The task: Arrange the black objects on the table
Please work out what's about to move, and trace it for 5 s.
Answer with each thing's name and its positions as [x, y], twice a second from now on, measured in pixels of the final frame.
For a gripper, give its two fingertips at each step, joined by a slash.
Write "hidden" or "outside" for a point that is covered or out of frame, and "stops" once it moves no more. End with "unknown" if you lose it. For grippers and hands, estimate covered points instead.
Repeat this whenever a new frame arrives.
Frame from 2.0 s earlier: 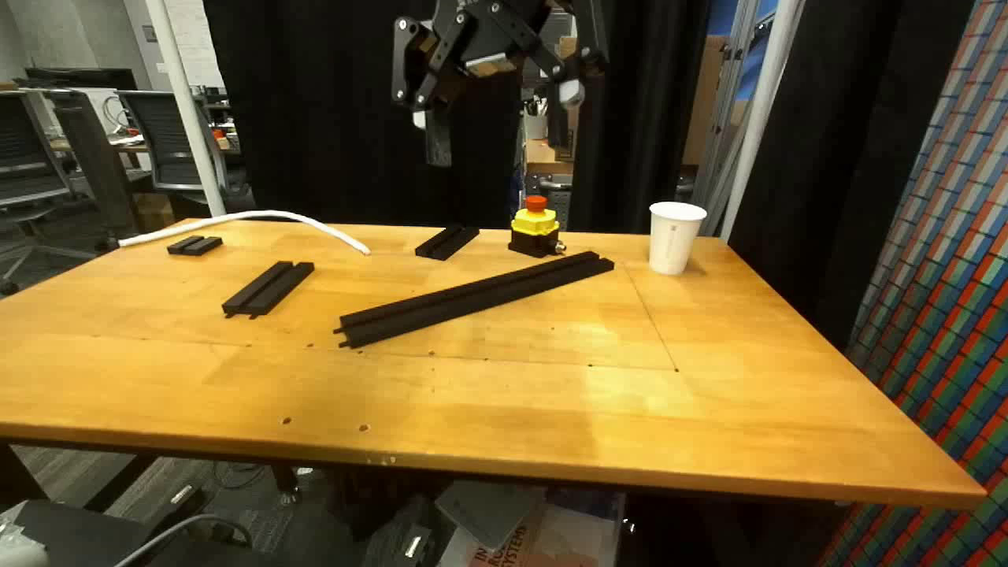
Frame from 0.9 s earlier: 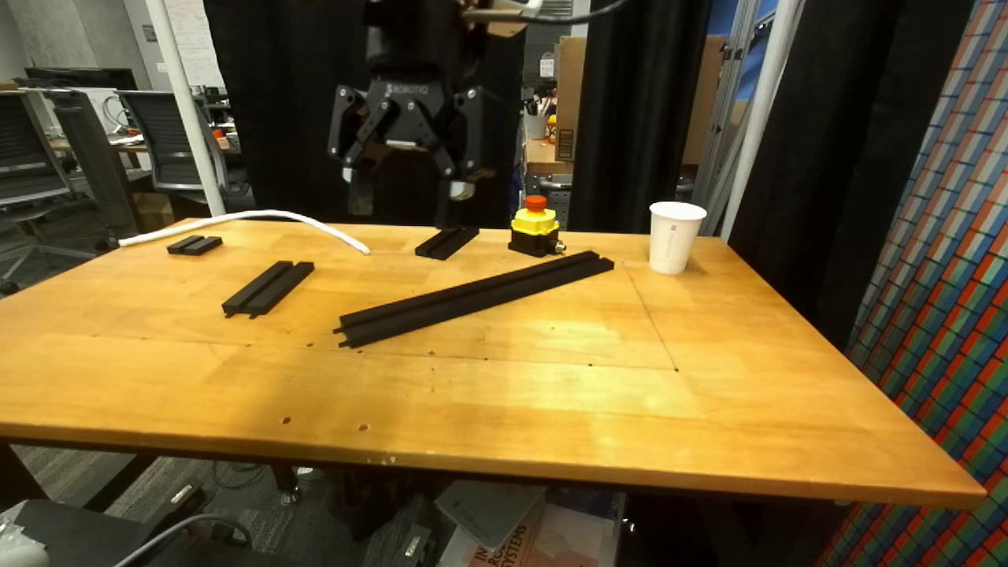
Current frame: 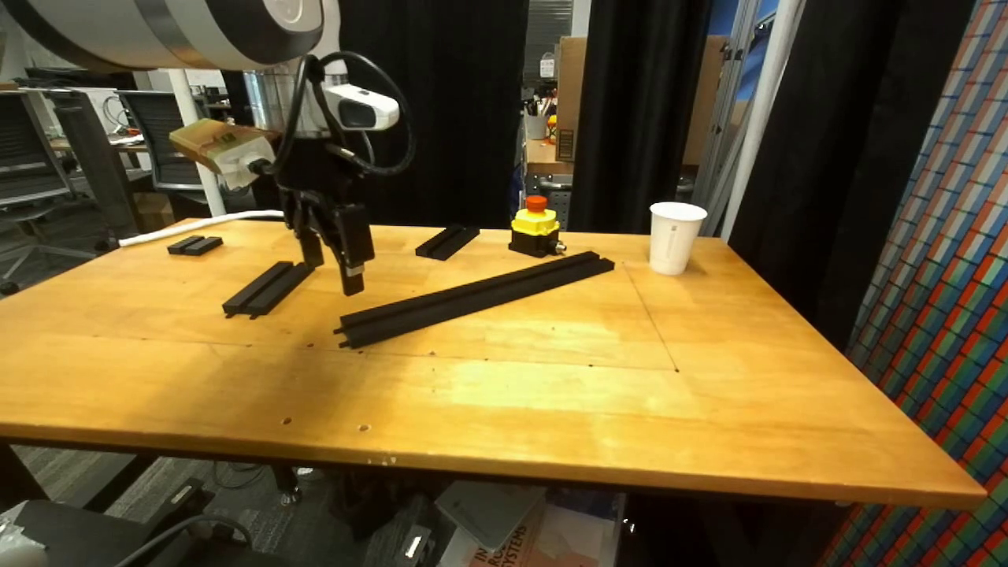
black track piece: [394, 318] [394, 318] [394, 318] [394, 318] [394, 318] [392, 316] [373, 320] [347, 330] [355, 316] [365, 307] [342, 285]
black track piece: [491, 291] [491, 291] [491, 291] [491, 291] [491, 291] [490, 289] [471, 290] [454, 304] [463, 298] [469, 293] [443, 293]
black track piece: [570, 269] [570, 269] [570, 269] [570, 269] [570, 269] [568, 267] [550, 268] stops
gripper: [356, 291]/[318, 268] [364, 303]/[332, 275] [379, 324]/[351, 293] [387, 329]/[360, 300] [392, 337]/[366, 307] [389, 337]/[370, 315] [369, 340]/[350, 319] [332, 351]/[317, 333] [342, 337]/[329, 315] [353, 332]/[339, 308] [327, 306]/[308, 287]

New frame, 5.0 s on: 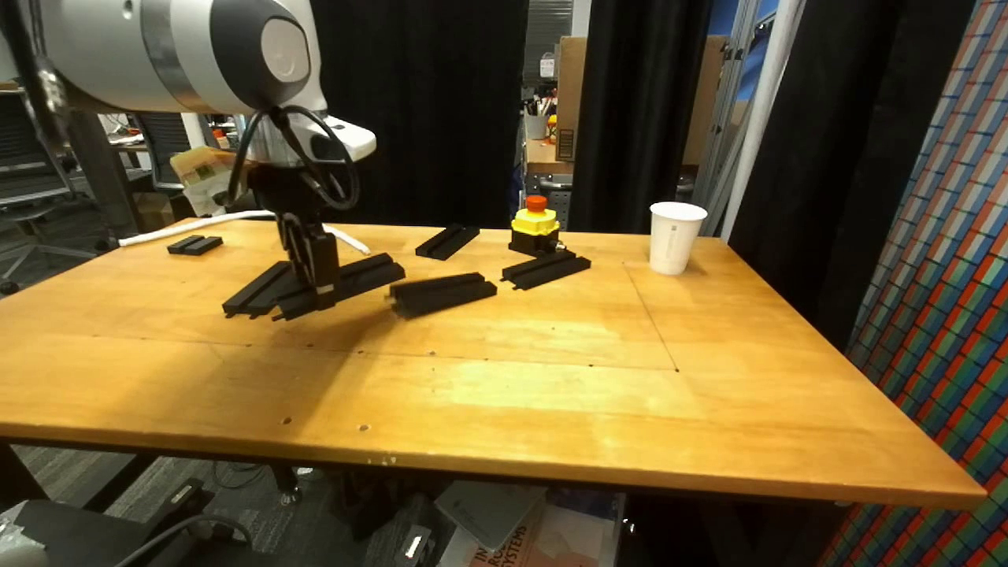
black track piece: [342, 285] [289, 261] [249, 260] [239, 268] [239, 271] [248, 273] [257, 274] [260, 274] [261, 280] stops
gripper: [327, 306]/[308, 287] [286, 282]/[256, 268] [259, 272]/[213, 266] [255, 282]/[205, 279] [254, 283]/[206, 280] [261, 286]/[215, 283] [272, 284]/[228, 282] [276, 284]/[231, 282] [276, 291]/[231, 289] stops

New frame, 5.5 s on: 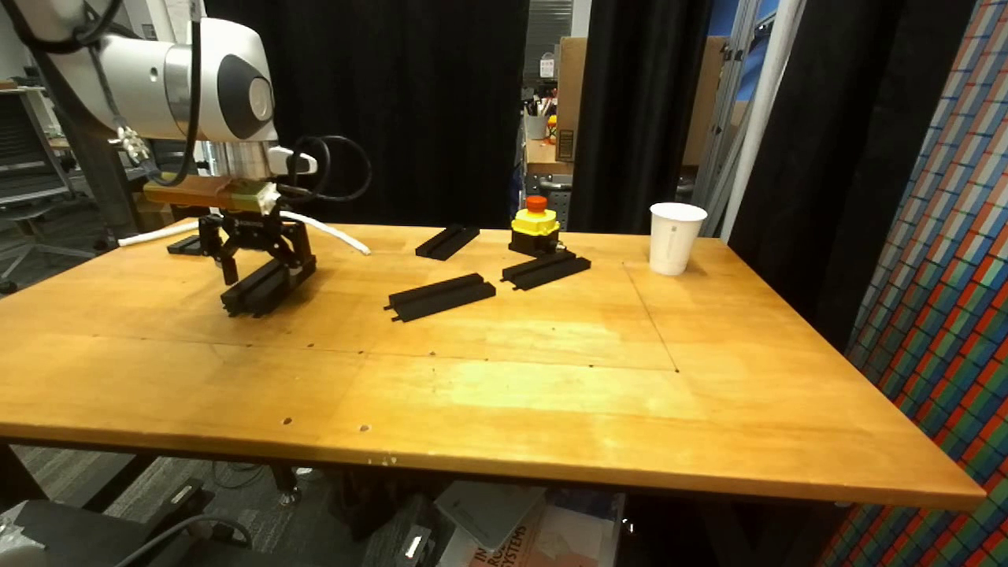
black track piece: [441, 296] [441, 296] [441, 296] [441, 296] [441, 296] [441, 296] [441, 296] [425, 295] [392, 291] [356, 287] [296, 270]
gripper: [291, 288]/[236, 284] [287, 269]/[233, 264] [331, 219]/[283, 210] [428, 250]/[389, 232] [439, 290]/[407, 266] [430, 302]/[402, 279] [437, 309]/[412, 285] [437, 312]/[416, 293] [423, 311]/[404, 295] [353, 302]/[329, 290] [294, 279]/[264, 272]

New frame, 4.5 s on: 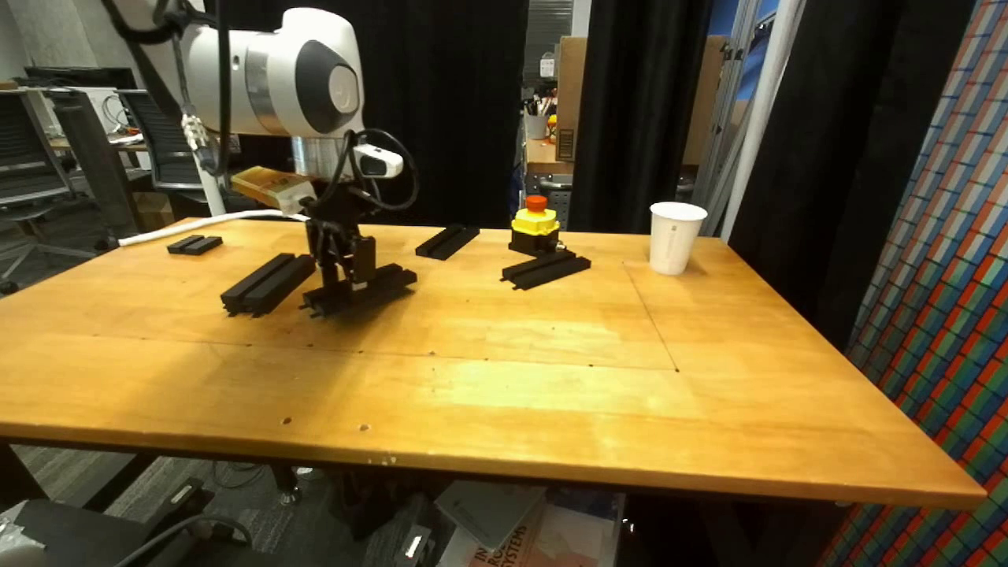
black track piece: [361, 288] [298, 271] [262, 263] [246, 261] [250, 266] [256, 269] [262, 268] stops
gripper: [358, 304]/[334, 291] [298, 280]/[267, 273] [258, 272]/[223, 267] [256, 271]/[217, 270] [262, 275]/[221, 275] [271, 277]/[229, 279] [279, 275]/[237, 276] [281, 274]/[240, 275] [288, 270]/[233, 272] [293, 251]/[238, 252] [371, 213]/[321, 211]

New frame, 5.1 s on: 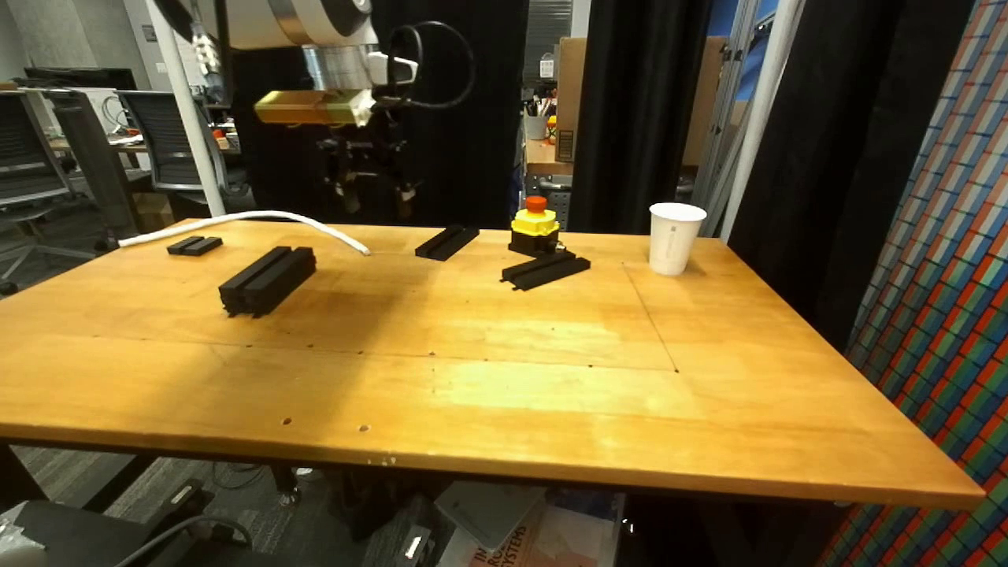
black track piece: [547, 271] [547, 271] [547, 271] [547, 271] [547, 271] [547, 271] [547, 271] [545, 274] [505, 273] [404, 265] [325, 249]
gripper: [407, 214]/[358, 211] [493, 240]/[447, 229] [515, 257]/[472, 243] [550, 266]/[508, 252] [560, 276]/[520, 259] [555, 276]/[517, 259] [554, 284]/[518, 268] [551, 286]/[522, 273] [515, 285]/[486, 275] [401, 281]/[371, 276] [325, 255]/[293, 254]

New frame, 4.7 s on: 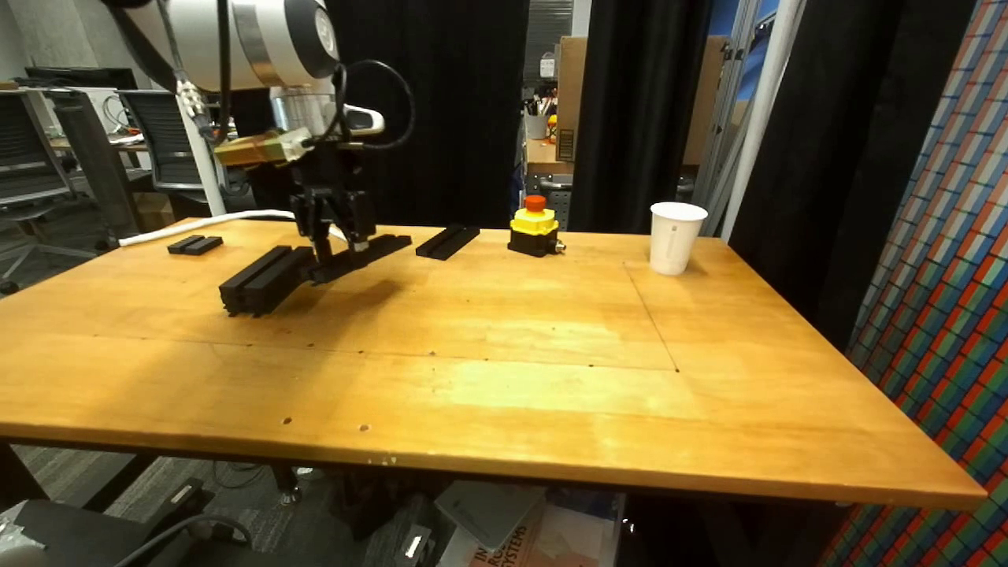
black track piece: [358, 257] [297, 242] [261, 243] [248, 249] [249, 258] [251, 258] [253, 256] [255, 254] [261, 261] stops
gripper: [361, 267]/[330, 265] [304, 251]/[269, 250] [269, 252]/[227, 251] [262, 257]/[215, 258] [266, 268]/[218, 269] [269, 263]/[222, 264] [270, 260]/[224, 261] [273, 260]/[227, 261] [278, 261]/[232, 262] [287, 259]/[227, 259] [281, 227]/[216, 229]

